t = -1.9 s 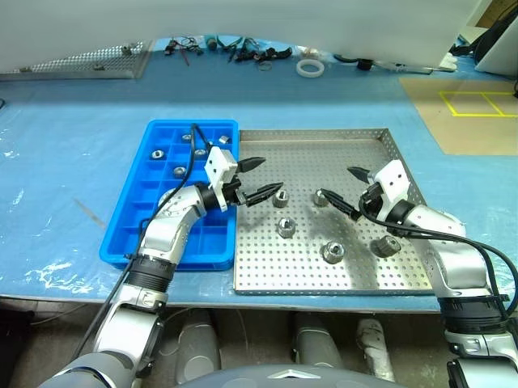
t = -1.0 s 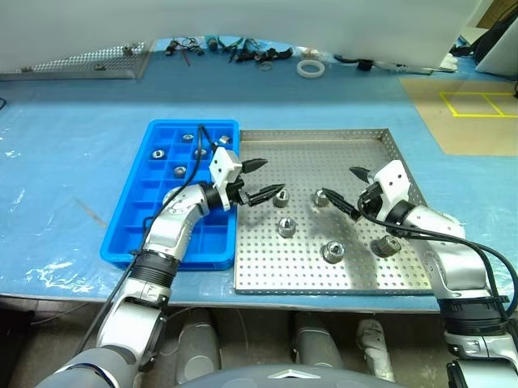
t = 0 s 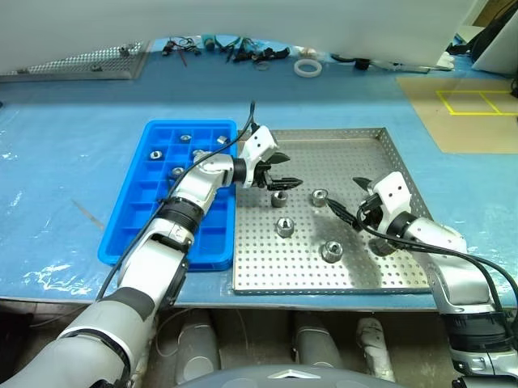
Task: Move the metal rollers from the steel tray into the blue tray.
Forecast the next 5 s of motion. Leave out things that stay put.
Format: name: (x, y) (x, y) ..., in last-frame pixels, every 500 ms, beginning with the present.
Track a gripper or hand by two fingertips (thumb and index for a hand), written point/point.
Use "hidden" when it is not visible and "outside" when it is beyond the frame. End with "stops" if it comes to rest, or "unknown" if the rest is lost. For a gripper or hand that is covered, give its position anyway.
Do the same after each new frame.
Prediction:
metal roller: (278, 198) (278, 198) (277, 197) (279, 140) (206, 156) (177, 160) hidden hidden (142, 196) stops
metal roller: (285, 227) (284, 226) (283, 226) (282, 226) (292, 229) (301, 230) (301, 230) (299, 229) (282, 225) (281, 225) (282, 204)
metal roller: (320, 197) (319, 197) (318, 196) (319, 196) (329, 200) (343, 203) (339, 203) (337, 201) (321, 196) (316, 195) (316, 194)
metal roller: (332, 251) (331, 251) (330, 250) (329, 250) (340, 255) (349, 259) (349, 259) (347, 258) (329, 249) stops
left gripper: (291, 158)/(303, 182) (287, 175)/(294, 199) (283, 185)/(286, 207) (280, 132)/(293, 146) (199, 149)/(218, 156) (170, 154)/(187, 160) (155, 170)/(180, 170) (235, 137)/(255, 155) (294, 184)/(294, 212) (291, 214)/(284, 243) (287, 196)/(291, 215)
right gripper: (352, 179)/(325, 199) (356, 180)/(328, 199) (356, 183)/(328, 203) (336, 171)/(310, 191) (298, 137)/(277, 158) (284, 137)/(265, 161) (285, 141)/(266, 165) (309, 151)/(288, 173) (333, 177)/(312, 200) (335, 183)/(311, 205) (335, 175)/(309, 196)

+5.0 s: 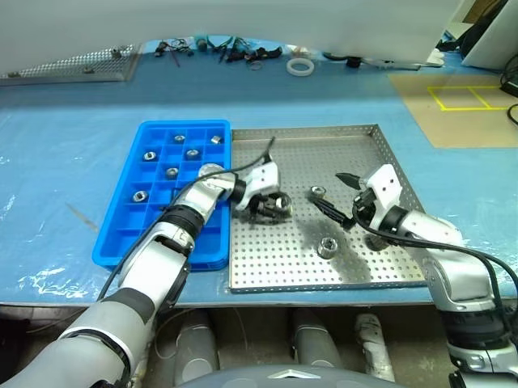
metal roller: (140, 196) (159, 188) (180, 179) (190, 176) (180, 178) (139, 195) (128, 202) (126, 204) (134, 199) (156, 189) hidden
metal roller: (282, 204) (230, 153) (170, 192) (174, 215) hidden (117, 249) (115, 253) (114, 254) (121, 249) hidden hidden
metal roller: (316, 194) (329, 200) hidden hidden (350, 205) (313, 194) (306, 192) (305, 186) (271, 146) (224, 150) (192, 179)
metal roller: (327, 247) (342, 255) (355, 265) (359, 270) (355, 263) (325, 246) (318, 243) (317, 243) (323, 246) (340, 254) (345, 256)
metal roller: (380, 240) hidden hidden (429, 276) hidden (370, 233) (370, 233) (369, 231) (375, 236) hidden hidden
metal roller: hidden hidden (416, 220) (427, 227) hidden (361, 189) (361, 189) (358, 188) hidden hidden (397, 209)
left gripper: (287, 196)/(291, 215) (226, 144)/(244, 154) (160, 187)/(182, 188) (155, 207)/(183, 206) (239, 158)/(261, 175) (300, 155)/(319, 175) (304, 170)/(321, 190) (301, 176)/(315, 191) (267, 140)/(284, 149) (214, 148)/(234, 154) (182, 177)/(202, 180)
right gripper: (335, 175)/(309, 196) (282, 157)/(265, 182) (252, 162)/(243, 189) (248, 162)/(240, 190) (304, 139)/(284, 162) (366, 162)/(335, 178) (383, 170)/(348, 183) (387, 176)/(349, 187) (337, 158)/(309, 175) (290, 156)/(270, 177) (273, 163)/(255, 185)

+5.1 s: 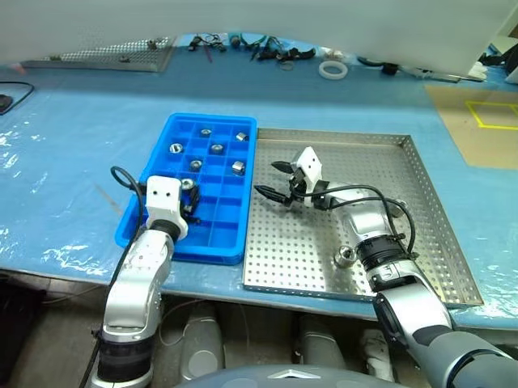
metal roller: hidden hidden (157, 188) (138, 196) hidden hidden hidden (139, 196) hidden hidden (190, 174)
metal roller: hidden hidden (140, 234) (124, 245) (127, 243) (127, 243) (125, 244) (125, 244) hidden hidden (171, 215)
metal roller: (187, 186) (188, 205) hidden (161, 214) (159, 213) hidden hidden (210, 92) hidden hidden (382, 216)
metal roller: (346, 256) (349, 259) (339, 254) (325, 246) (329, 238) hidden hidden (321, 215) (272, 187) (224, 159) (208, 182)
metal roller: hidden hidden (393, 250) hidden hidden hidden hidden hidden hidden (403, 255) (422, 272)
metal roller: (397, 209) (404, 211) hidden (368, 193) hidden hidden hidden (372, 194) (384, 201) (397, 209) (421, 224)
left gripper: (176, 183)/(197, 186) (171, 186)/(208, 190) (274, 164)/(293, 186) (308, 171)/(321, 198) outside outside outside (295, 178)/(309, 204) (234, 160)/(257, 177) (172, 143)/(205, 151) (130, 163)/(166, 163)
right gripper: (270, 164)/(253, 187) (272, 165)/(257, 188) (322, 171)/(302, 191) (333, 221)/(315, 247) (325, 231)/(314, 243) outside outside (316, 207)/(307, 221) (267, 178)/(259, 194) (219, 150)/(210, 167) (204, 173)/(199, 190)
human hand: outside outside outside outside (151, 210)/(143, 204) (152, 228)/(142, 221) (151, 224)/(142, 217) (208, 103)/(210, 84) (308, 148)/(303, 131) (408, 192)/(395, 179) outside

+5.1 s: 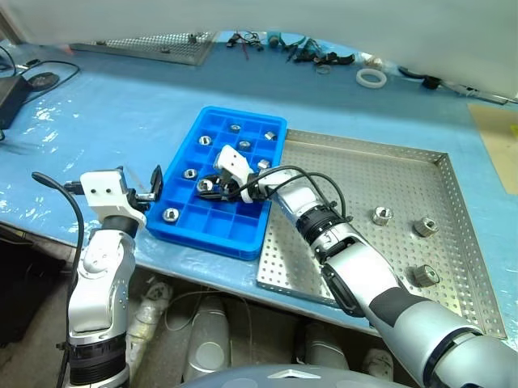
metal roller: (190, 174) (195, 171) (159, 184) (144, 191) hidden hidden hidden (185, 175) hidden (148, 189) (144, 192)
metal roller: (171, 215) (176, 210) (143, 229) (129, 238) hidden hidden hidden (164, 216) hidden (132, 235) (129, 238)
metal roller: (382, 216) (384, 216) (349, 202) (333, 196) (299, 181) (250, 163) (230, 172) (223, 182) (226, 182) hidden hidden
metal roller: (205, 187) (207, 192) hidden (160, 210) hidden hidden (189, 198) (195, 195) (182, 200) (163, 208) (160, 211)
metal roller: (426, 276) (427, 276) (393, 252) (379, 241) hidden hidden (411, 263) (418, 269) hidden (384, 243) (381, 240)
metal roller: (426, 227) (428, 228) hidden hidden hidden (392, 205) (407, 216) (416, 220) (401, 212) (377, 199) (371, 194)
left gripper: (121, 167)/(159, 165) (154, 145)/(189, 150) (239, 131)/(266, 146) (266, 135)/(289, 151) (238, 131)/(263, 144) (186, 127)/(218, 136) (157, 138)/(192, 145) (163, 142)/(197, 151) (227, 132)/(255, 148) (268, 136)/(291, 155) (275, 139)/(297, 159)
right gripper: (201, 178)/(197, 195) (220, 161)/(209, 186) (305, 156)/(284, 171) (328, 177)/(312, 185) (293, 172)/(283, 180) (240, 155)/(233, 167) (225, 158)/(214, 173) (237, 155)/(221, 172) (303, 150)/(283, 163) (360, 168)/(338, 177) (373, 182)/(353, 191)
human hand: outside outside outside outside outside outside outside outside outside (471, 216)/(460, 196) (402, 183)/(388, 162)

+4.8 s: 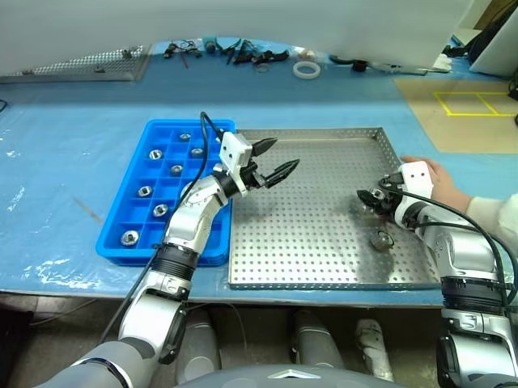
metal roller: (145, 192) (143, 193) (142, 194) (142, 194) (143, 193) (143, 193) hidden hidden (172, 179) (180, 176) (187, 174)
metal roller: (129, 238) (128, 239) (127, 241) (127, 241) (128, 240) (129, 240) hidden hidden (154, 223) (161, 218) (169, 215)
metal roller: hidden hidden hidden hidden hidden hidden (198, 189) (205, 188) (216, 185) (224, 183) (230, 181)
metal roller: (160, 210) (159, 211) (157, 213) (157, 213) (158, 213) hidden hidden hidden (185, 200) (192, 196) (200, 195)
metal roller: (381, 240) (380, 239) (379, 238) (379, 239) (379, 241) (380, 242) hidden hidden (411, 263) (416, 268) (420, 272)
metal roller: (376, 196) (364, 192) (352, 187) (333, 169) (288, 212) (272, 228) (275, 227) (268, 214) (241, 191) (225, 202) (218, 222)
left gripper: (278, 139)/(299, 159) (271, 139)/(293, 158) (264, 138)/(287, 158) (263, 138)/(286, 157) (260, 137)/(283, 156) (252, 138)/(275, 157) (228, 140)/(251, 158) (192, 138)/(219, 155) (143, 138)/(177, 147) (139, 141)/(174, 150) (167, 141)/(198, 153)
right gripper: (378, 183)/(357, 192) (367, 181)/(348, 191) (355, 178)/(338, 190) (356, 177)/(333, 189) (349, 176)/(333, 191) (319, 174)/(304, 191) (282, 197)/(271, 216) (257, 200)/(251, 221) (225, 180)/(221, 196) (207, 194)/(206, 210) (209, 194)/(205, 221)
human hand: (413, 184)/(401, 158) (386, 182)/(369, 169) (359, 179)/(338, 179) (340, 171)/(330, 160) (299, 213)/(285, 192) outside outside outside outside outside outside

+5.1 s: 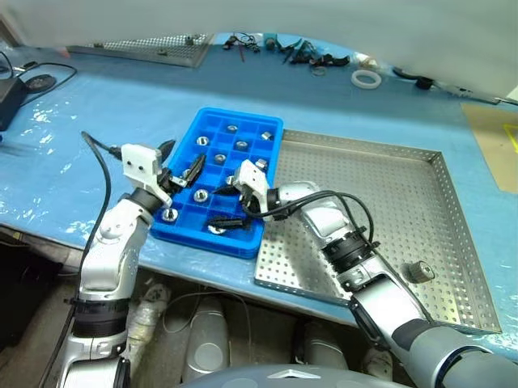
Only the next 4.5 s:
metal roller: (188, 174) (152, 188) (139, 195) (135, 198) (143, 195) (142, 195) hidden (180, 176) hidden (152, 187)
metal roller: (170, 215) (136, 234) (125, 243) (122, 248) (129, 243) (127, 242) (152, 226) (163, 217) (161, 219) (139, 232)
metal roller: (231, 181) hidden hidden hidden hidden hidden (214, 186) (225, 182) (229, 180) hidden
metal roller: (201, 195) hidden (155, 213) (152, 217) (159, 214) hidden (182, 201) (194, 195) (197, 194) hidden
metal roller: (421, 272) (388, 247) (376, 238) (380, 230) (371, 209) (296, 175) (252, 186) (239, 198) (240, 208) (221, 206)
metal roller: (217, 226) (190, 238) hidden hidden hidden (183, 243) (202, 234) (211, 227) (210, 224) (191, 230)
left gripper: (176, 140)/(205, 154) (260, 134)/(281, 154) (281, 151)/(298, 172) (281, 150)/(299, 171) (272, 150)/(292, 170) (229, 132)/(254, 146) (175, 136)/(205, 150) (168, 141)/(199, 155) (190, 133)/(218, 148) (242, 141)/(264, 159)
right gripper: (212, 192)/(206, 222) (321, 169)/(300, 188) (376, 227)/(355, 240) (374, 217)/(362, 223) (359, 196)/(346, 203) (281, 164)/(272, 172) (231, 177)/(227, 189) (219, 184)/(215, 199) (241, 174)/(232, 195) (310, 167)/(290, 183)

